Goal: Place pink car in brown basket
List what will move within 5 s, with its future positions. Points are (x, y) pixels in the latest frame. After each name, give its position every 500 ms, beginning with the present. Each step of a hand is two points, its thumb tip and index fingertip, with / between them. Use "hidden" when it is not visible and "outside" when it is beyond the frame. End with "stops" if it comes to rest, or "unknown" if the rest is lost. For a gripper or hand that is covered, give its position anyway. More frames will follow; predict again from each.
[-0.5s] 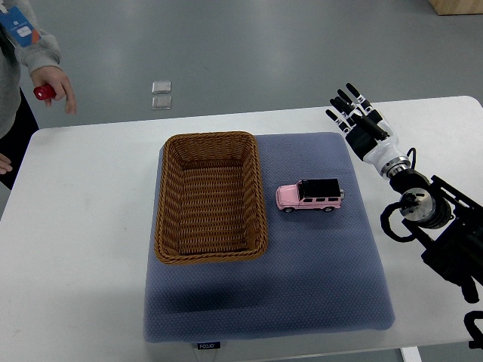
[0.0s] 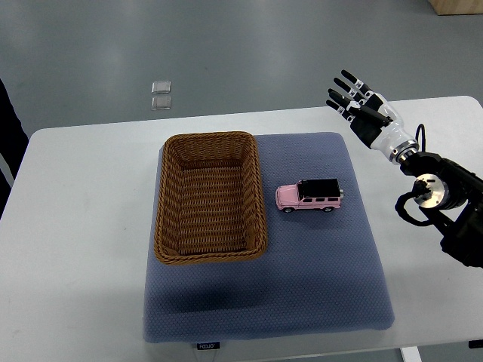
pink toy car: (309, 195) (309, 195) (309, 195) (309, 195) (309, 195) (312, 183) (308, 137) (225, 151) (213, 183) (206, 201) (207, 200)
black and white robot hand: (351, 109)/(343, 72) (339, 153)/(322, 112) (327, 196)/(301, 152) (322, 210)/(296, 168) (318, 211)/(298, 178) (319, 195)/(306, 166) (318, 149)/(303, 119) (238, 161)/(221, 130) (224, 190)/(200, 159) (225, 181)/(204, 141) (241, 137)/(231, 80)

